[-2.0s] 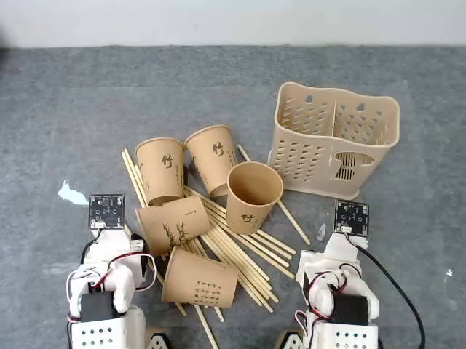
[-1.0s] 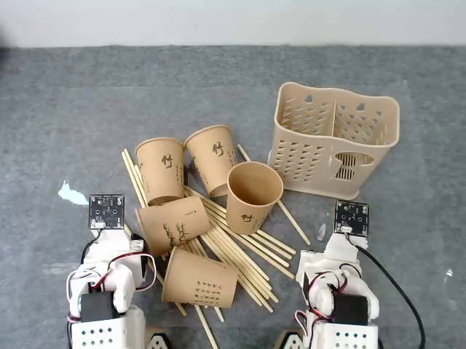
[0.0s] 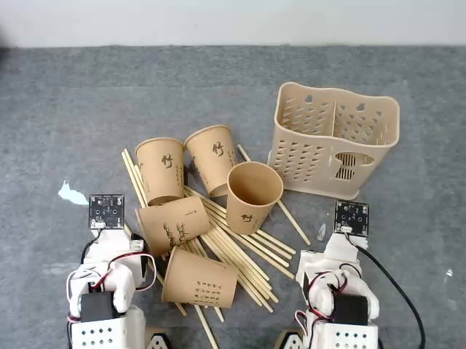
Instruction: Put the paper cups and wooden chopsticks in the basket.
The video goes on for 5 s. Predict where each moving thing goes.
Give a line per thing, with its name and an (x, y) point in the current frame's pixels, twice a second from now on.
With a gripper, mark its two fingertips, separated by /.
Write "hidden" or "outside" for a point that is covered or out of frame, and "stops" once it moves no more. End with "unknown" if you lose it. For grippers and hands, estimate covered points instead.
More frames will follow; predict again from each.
brown paper cup: (252, 197) (252, 197) (252, 197) (252, 197) (252, 197) (252, 197) (252, 197) (252, 197) (252, 197) (260, 167) (304, 133)
right gripper: (326, 254)/(333, 256) (326, 254)/(333, 256) (323, 255)/(330, 256) (315, 256)/(322, 256) (302, 245)/(310, 244) (288, 219)/(296, 216) (272, 200)/(284, 193) (254, 191)/(276, 178) (258, 189)/(272, 179) (267, 161)/(275, 154) (309, 129)/(315, 125)

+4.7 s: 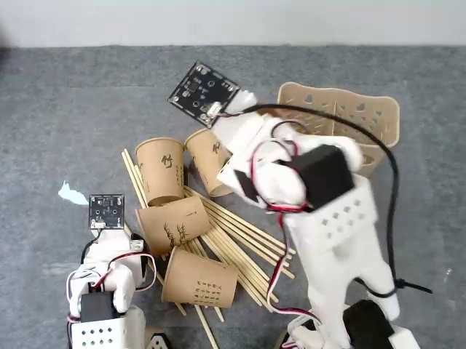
brown paper cup: (266, 147) (329, 124) (376, 111) (366, 125) (363, 129) stops
brown paper cup: (213, 160) (213, 160) (213, 160) (213, 160) (214, 160) (215, 160) (216, 160) (222, 157) (229, 152) (234, 152) (237, 155)
brown paper cup: (199, 279) (199, 279) (199, 279) (199, 279) (199, 280) (198, 285) (198, 290) stops
right gripper: (272, 142)/(277, 138) (333, 121)/(339, 116) (379, 108)/(387, 102) (340, 121)/(354, 110) (290, 129)/(309, 117) (254, 144)/(278, 129) (218, 158)/(247, 142) (205, 161)/(237, 144) (207, 155)/(240, 138) (221, 147)/(253, 129) (236, 145)/(266, 125)

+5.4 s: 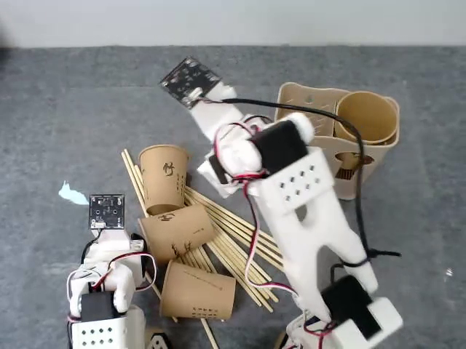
brown paper cup: hidden hidden (237, 155) (237, 155) (236, 159) (231, 174) (232, 180) (236, 165) (236, 157) (230, 162) (230, 177)
right gripper: (231, 169)/(260, 145) (213, 177)/(242, 154) (214, 156)/(246, 135) (224, 154)/(256, 139) (226, 165)/(256, 149) (228, 178)/(254, 158) (231, 180)/(252, 156) (230, 164)/(257, 144) (228, 153)/(256, 135) (228, 137)/(258, 121) (225, 159)/(256, 142)

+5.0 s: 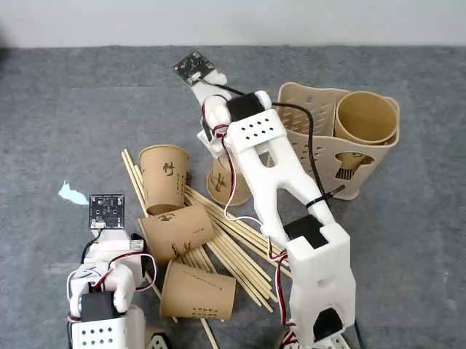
brown paper cup: (230, 177) (242, 191) (284, 222) (286, 222) (286, 222) (286, 222) (291, 207) (290, 208) hidden hidden hidden
right gripper: (225, 159)/(256, 142) (237, 178)/(276, 159) (236, 196)/(277, 167) (215, 201)/(254, 172) (248, 209)/(289, 180) (278, 205)/(321, 179) (280, 200)/(325, 175) (272, 210)/(315, 183) (276, 226)/(319, 197) (284, 242)/(326, 212) (292, 259)/(334, 227)

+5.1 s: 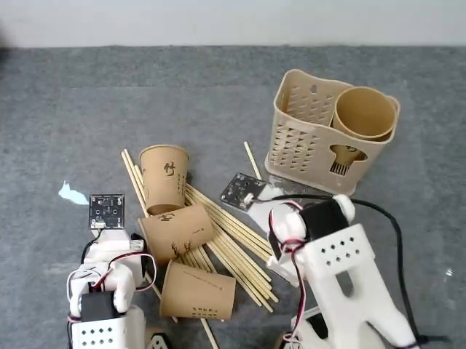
brown paper cup: hidden hidden (307, 249) (296, 260) (301, 232) (322, 166) (348, 122) (358, 113) (362, 105) (362, 112) (362, 121)
right gripper: (293, 262)/(335, 230) (302, 258)/(337, 231) (310, 254)/(339, 233) (307, 252)/(318, 244) (317, 214)/(325, 208) (342, 166)/(351, 159) (364, 123)/(373, 118) (375, 109)/(384, 104) (380, 103)/(389, 98) (379, 105)/(391, 101) (345, 122)/(365, 116)

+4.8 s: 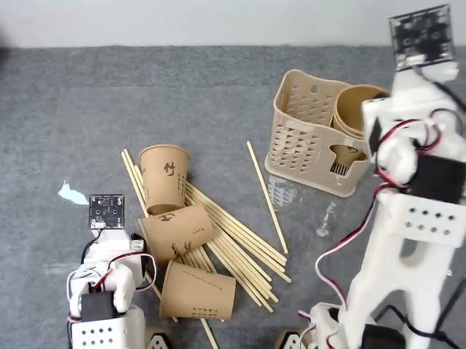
brown paper cup: (176, 233) (176, 233) (176, 233) (176, 233) (176, 232) (173, 232) (172, 232) (172, 231) (170, 230) (173, 239) (171, 253)
brown paper cup: (197, 292) (197, 292) (197, 292) (197, 292) (197, 292) (197, 290) (196, 288) (194, 287) (190, 284) (194, 290) (224, 233)
left gripper: (124, 246)/(116, 246) (113, 245)/(106, 246) (95, 246)/(87, 248) (89, 247)/(82, 250) (87, 247)/(80, 250) (87, 247)/(80, 250) (87, 247)/(80, 250) (87, 247)/(80, 250) (92, 245)/(84, 248) stops
right gripper: (376, 104)/(394, 100) (300, 149)/(322, 140) (241, 206)/(263, 189) (213, 260)/(233, 236) (208, 288)/(226, 249) (209, 297)/(227, 253) (205, 302)/(221, 258) (202, 300)/(215, 256) (198, 303)/(208, 258) (203, 301)/(213, 270) (234, 254)/(248, 228)

